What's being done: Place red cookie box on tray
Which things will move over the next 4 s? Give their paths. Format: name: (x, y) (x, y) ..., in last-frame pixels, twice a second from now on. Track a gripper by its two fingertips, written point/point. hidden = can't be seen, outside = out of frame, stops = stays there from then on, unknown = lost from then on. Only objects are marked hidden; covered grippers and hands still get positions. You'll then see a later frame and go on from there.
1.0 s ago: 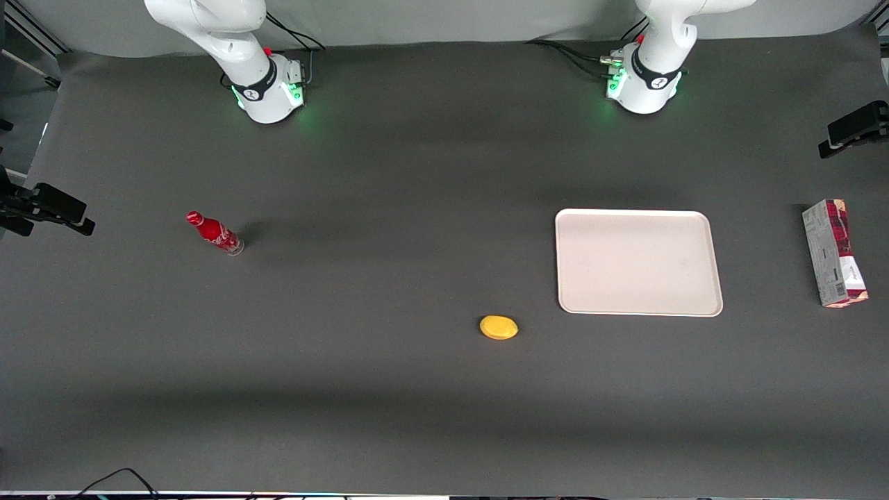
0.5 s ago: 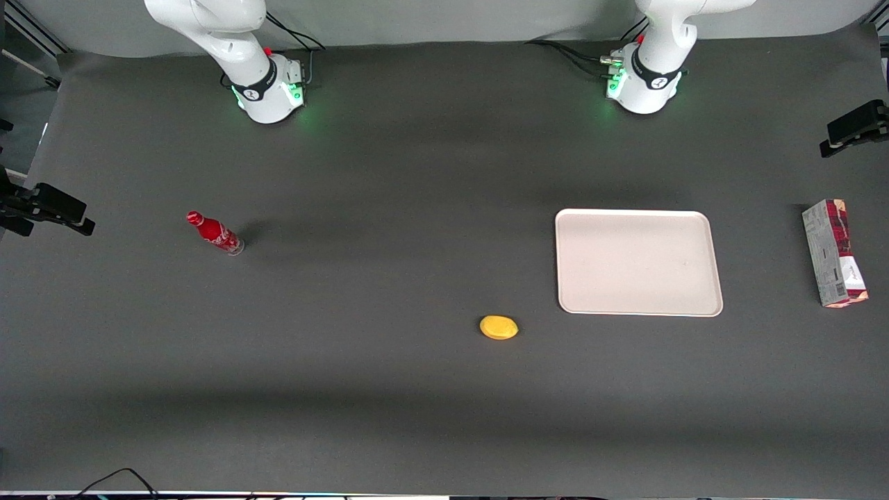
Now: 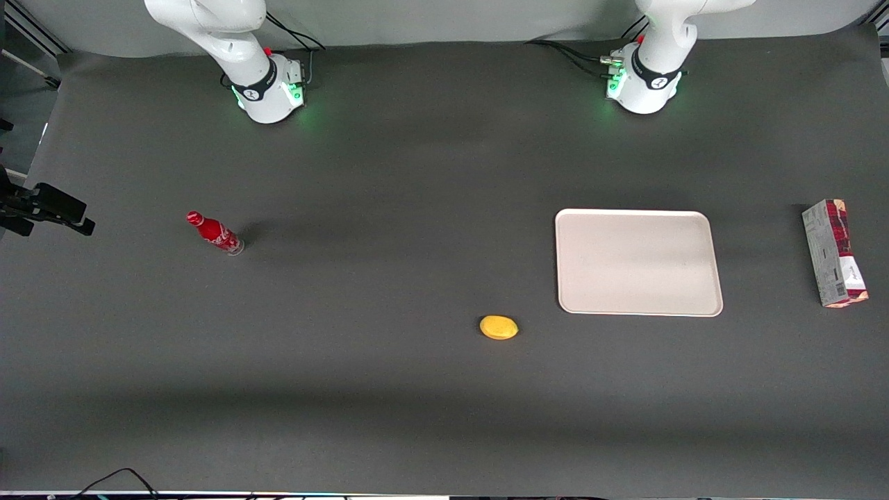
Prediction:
red cookie box: (835, 253) (835, 253) (836, 254) (837, 256) (854, 257) (866, 250) (775, 238) (719, 242) (708, 246)
right gripper: outside outside outside outside (842, 258)/(860, 257) outside (774, 240)/(795, 238) (716, 242)/(734, 241) (703, 246)/(721, 244)

